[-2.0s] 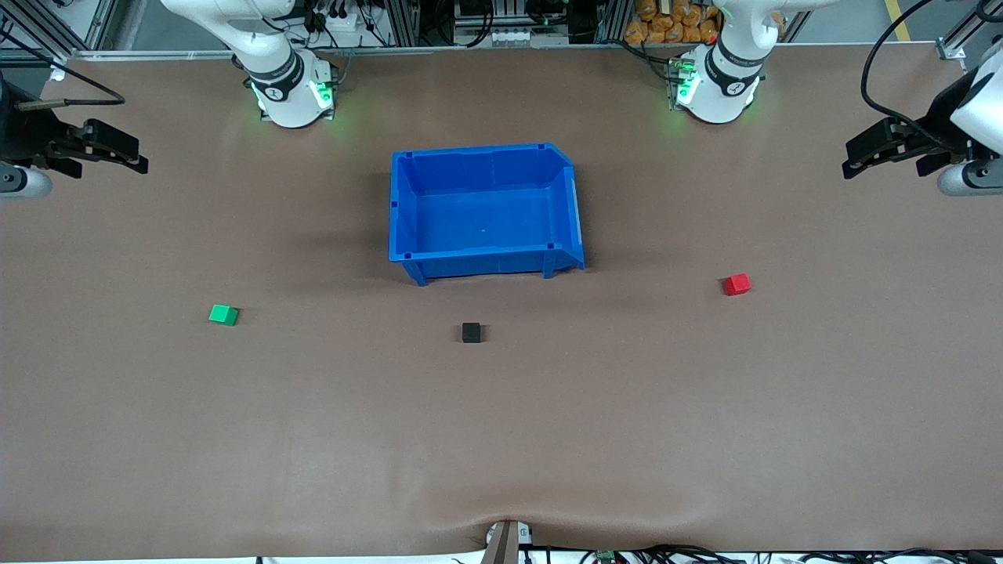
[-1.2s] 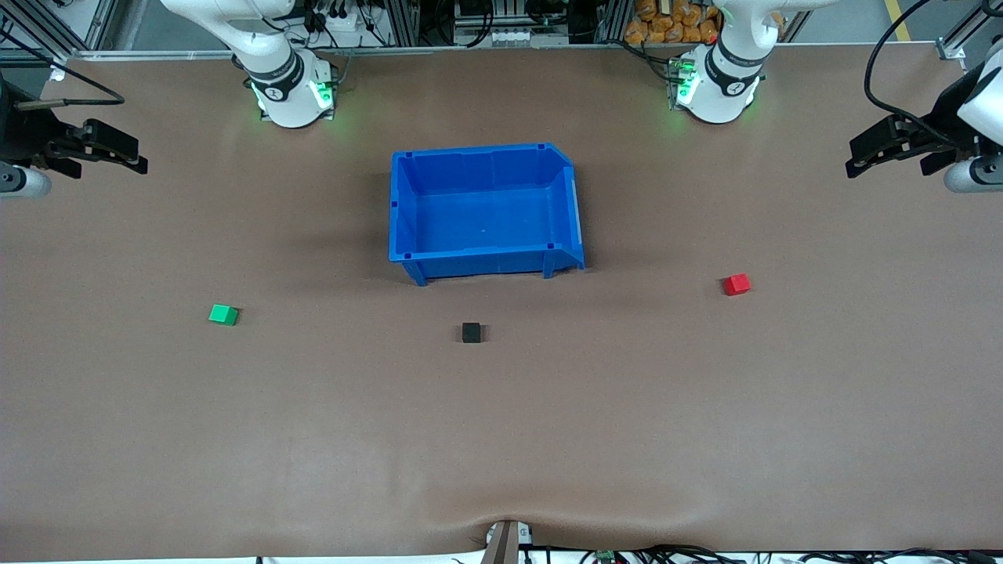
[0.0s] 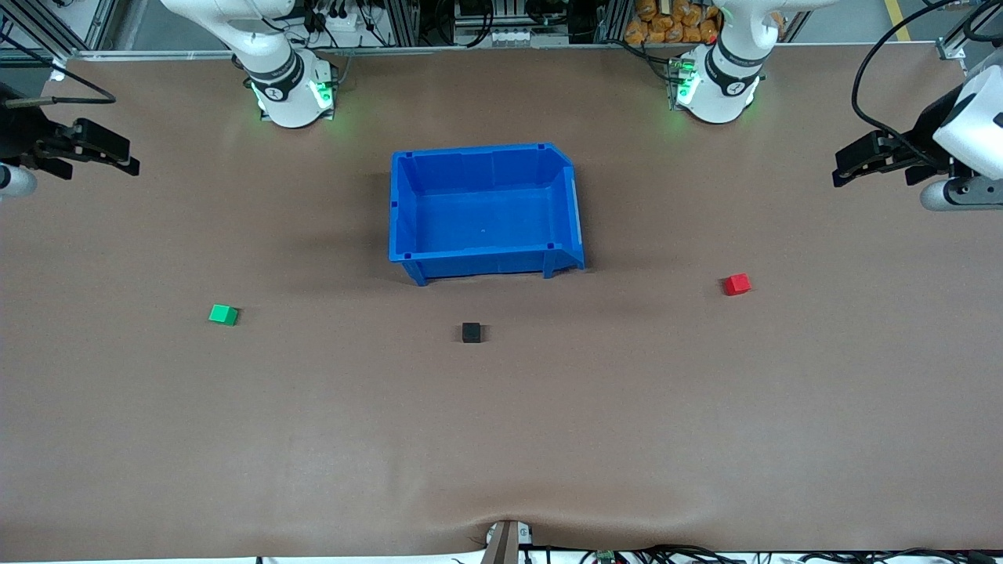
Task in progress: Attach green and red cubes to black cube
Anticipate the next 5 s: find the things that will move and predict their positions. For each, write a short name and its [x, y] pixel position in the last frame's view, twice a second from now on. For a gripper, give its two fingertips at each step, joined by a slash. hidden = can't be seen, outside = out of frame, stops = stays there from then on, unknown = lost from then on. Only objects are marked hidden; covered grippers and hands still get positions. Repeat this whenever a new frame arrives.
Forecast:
robot's left gripper: [840, 184]/[908, 182] [817, 228]/[879, 225] [797, 262]/[854, 259] [784, 291]/[837, 287] [774, 322]/[821, 317] [741, 321]/[784, 318] [729, 307]/[770, 303] [729, 297]/[763, 294] [731, 295]/[760, 292] [727, 293]/[756, 290] [732, 290]/[748, 288]
robot's right gripper: [75, 173]/[136, 169] [77, 183]/[136, 180] [106, 206]/[161, 203] [138, 248]/[186, 248] [149, 269]/[190, 275] [180, 285]/[218, 291] [192, 296]/[228, 305] [197, 305]/[232, 315] [202, 309]/[233, 319] [214, 312]/[228, 316] [214, 312]/[228, 316]

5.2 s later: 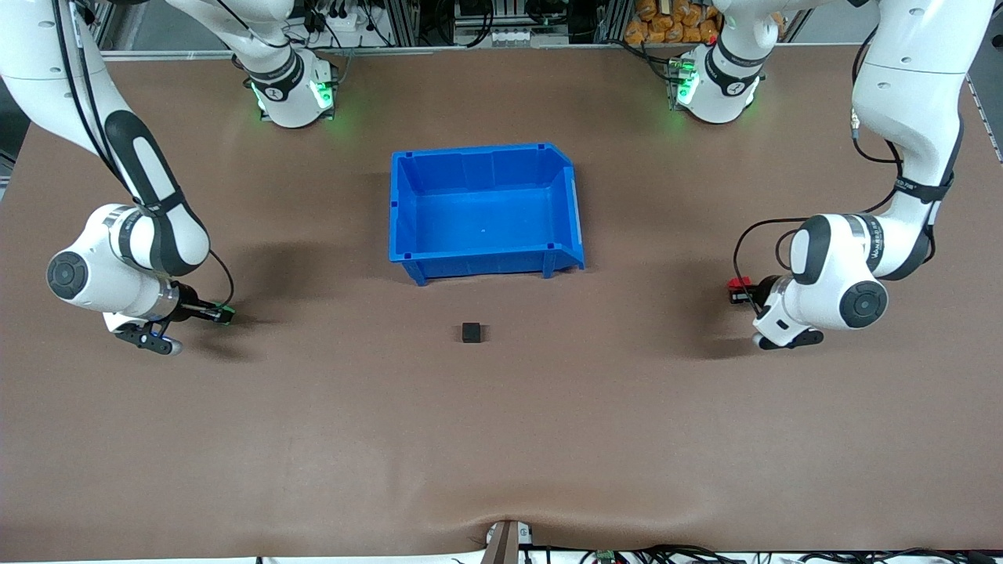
green cube: [224, 313] [220, 311] [206, 307] [191, 307] [180, 312] [177, 319] [182, 323] stops
red cube: [738, 287] [753, 304] [749, 319] [725, 331] [678, 341] [625, 348] [577, 349] [531, 347] [507, 343] [499, 343] [495, 340]
robot's left gripper: [735, 294]/[751, 292] [751, 316]/[767, 313] [750, 327]/[764, 317] [728, 339]/[739, 324] [678, 352]/[684, 334] [625, 357]/[630, 339] [571, 358]/[573, 340] [532, 360]/[532, 342] [507, 352]/[508, 334] [500, 351]/[501, 334] [496, 349]/[497, 332]
robot's right gripper: [214, 311]/[228, 316] [214, 308]/[228, 313] [200, 304]/[215, 307] [184, 306]/[201, 303] [173, 317]/[188, 305] [170, 324]/[182, 307] [181, 331]/[191, 313] stops

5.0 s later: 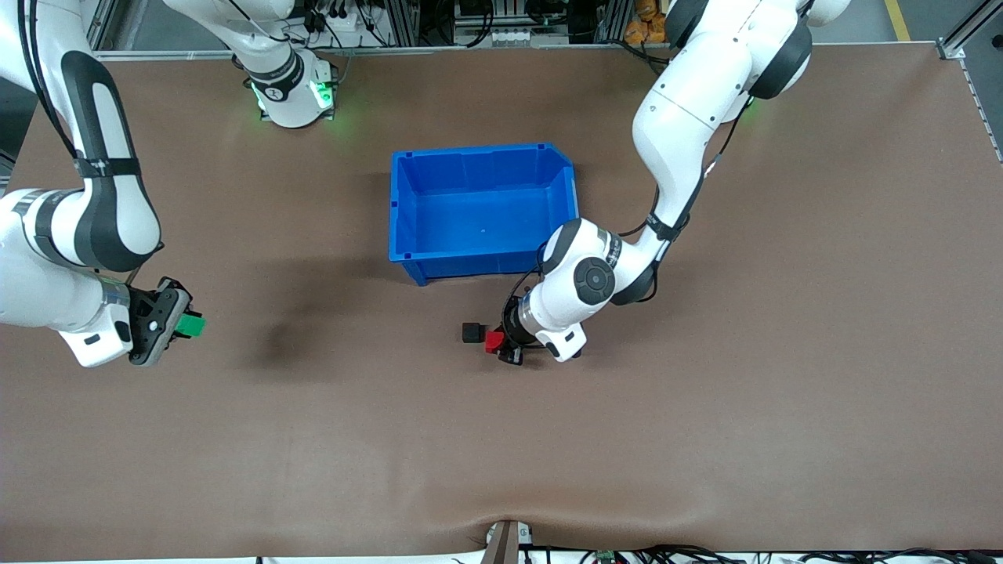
green cube: [190, 326] [190, 326] [190, 326] [190, 326] [192, 326] [203, 326] [265, 323] [324, 327] hidden hidden hidden
robot's right gripper: [187, 334]/[196, 315] [188, 334]/[196, 315] [188, 334]/[196, 315] [188, 334]/[196, 315] [188, 334]/[196, 315] [200, 334]/[208, 316] [265, 332]/[271, 313] [325, 335]/[330, 317] [380, 343]/[386, 326] [415, 341]/[420, 324] [430, 337]/[436, 320]

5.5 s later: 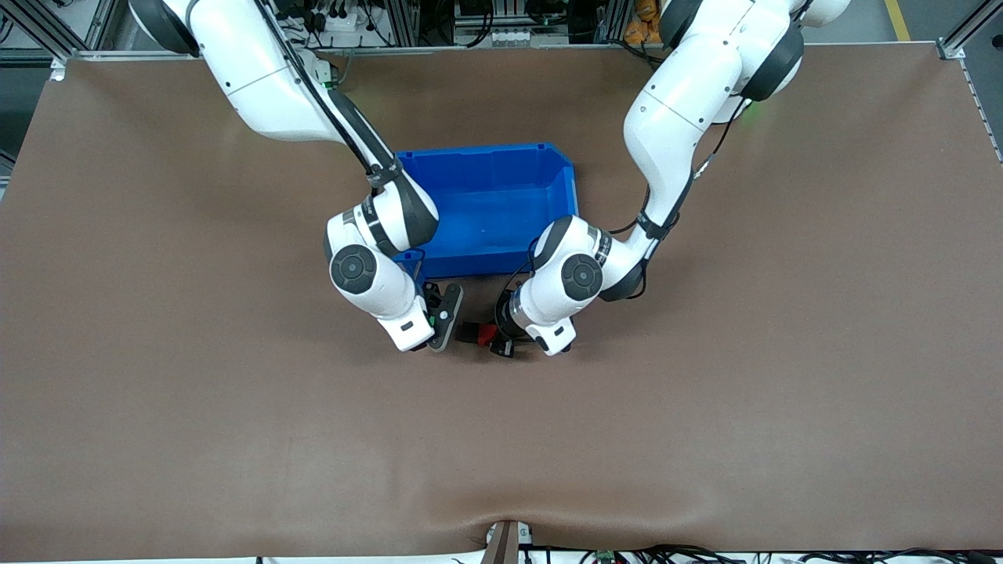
green cube: [436, 318] [445, 321] [453, 324] stops
robot's left gripper: [489, 342]/[490, 325] [489, 342]/[490, 325] [489, 342]/[491, 325] [484, 350]/[493, 313] [489, 360]/[497, 322] [504, 366]/[512, 326] [512, 368]/[519, 327] [553, 376]/[564, 332] [642, 388]/[662, 346] [698, 386]/[731, 351] [781, 375]/[826, 352]
robot's right gripper: [433, 335]/[439, 319] [440, 333]/[446, 317] [450, 335]/[455, 319] [452, 336]/[458, 320] [453, 336]/[458, 320] [450, 341]/[459, 314] [445, 349]/[459, 310] [429, 341]/[449, 303] [342, 351]/[376, 318] [210, 335]/[253, 310] [77, 267]/[130, 250]

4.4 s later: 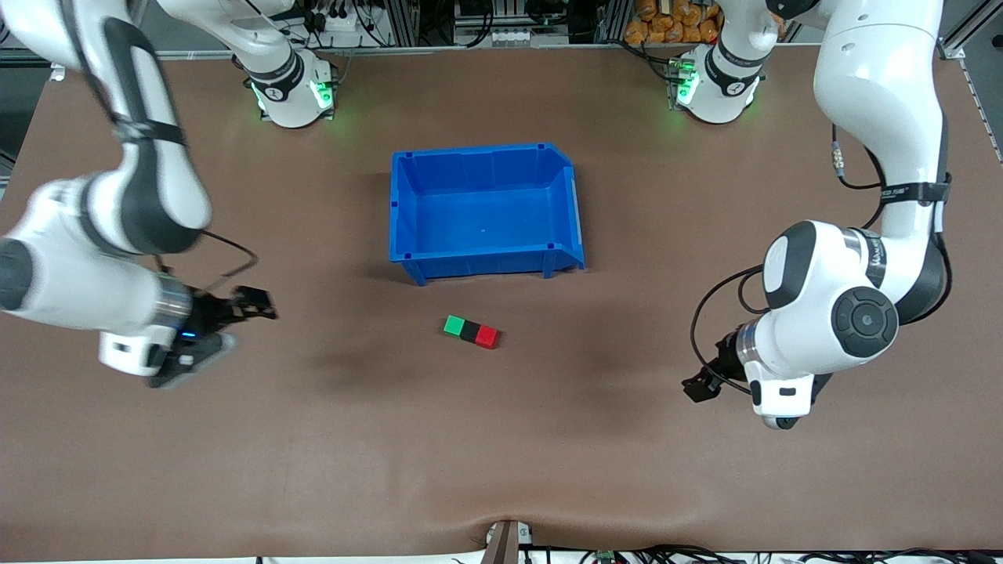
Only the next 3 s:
robot's left gripper: [692, 386]/[724, 350] [773, 380]/[817, 356] [844, 301]/[901, 286] [882, 174]/[957, 168] [892, 153]/[965, 148] [880, 167]/[948, 162] [878, 171]/[946, 166]
robot's right gripper: [226, 339]/[268, 313] [87, 275]/[139, 256] [40, 209]/[100, 203] [23, 175]/[84, 177] [15, 165]/[77, 168] [17, 165]/[79, 168] [24, 166]/[86, 168]

